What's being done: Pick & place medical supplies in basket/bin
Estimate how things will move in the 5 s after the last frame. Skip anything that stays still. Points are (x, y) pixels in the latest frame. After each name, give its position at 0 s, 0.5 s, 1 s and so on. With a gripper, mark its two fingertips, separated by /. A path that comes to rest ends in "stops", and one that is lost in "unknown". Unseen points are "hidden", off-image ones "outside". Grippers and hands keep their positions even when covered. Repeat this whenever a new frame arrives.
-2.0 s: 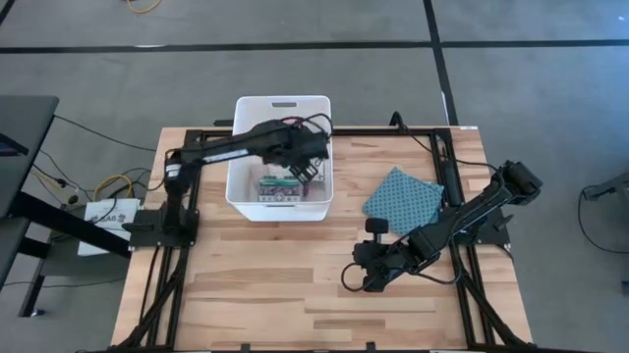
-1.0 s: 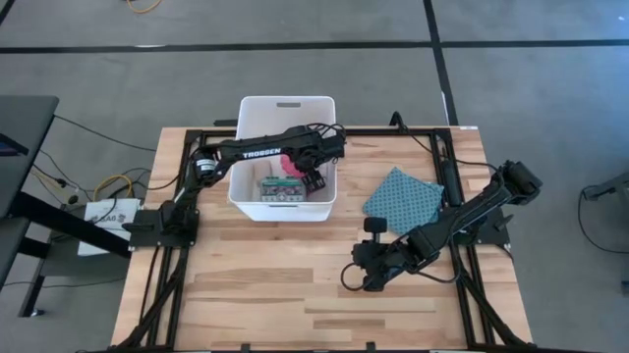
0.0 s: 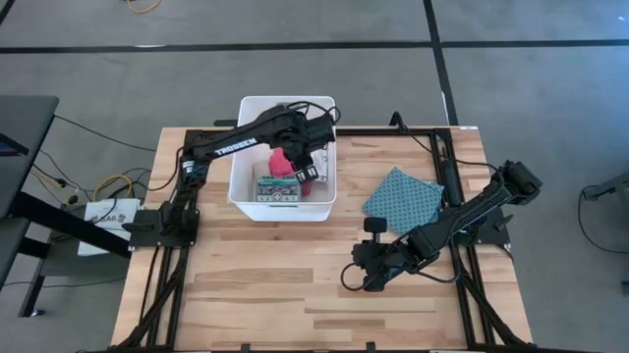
robot's left gripper: (300, 156)/(303, 163) (290, 162)/(290, 163) (224, 185)/(224, 185) (230, 281)/(230, 281) (260, 243)/(260, 243) (242, 225)/(242, 225) (245, 229)/(245, 229) (249, 233)/(249, 233) stops
robot's right gripper: (352, 253)/(352, 253) (350, 244)/(350, 244) (383, 245)/(383, 245) (391, 282)/(391, 282) (397, 255)/(397, 255) (400, 244)/(400, 244) (402, 238)/(402, 238) stops

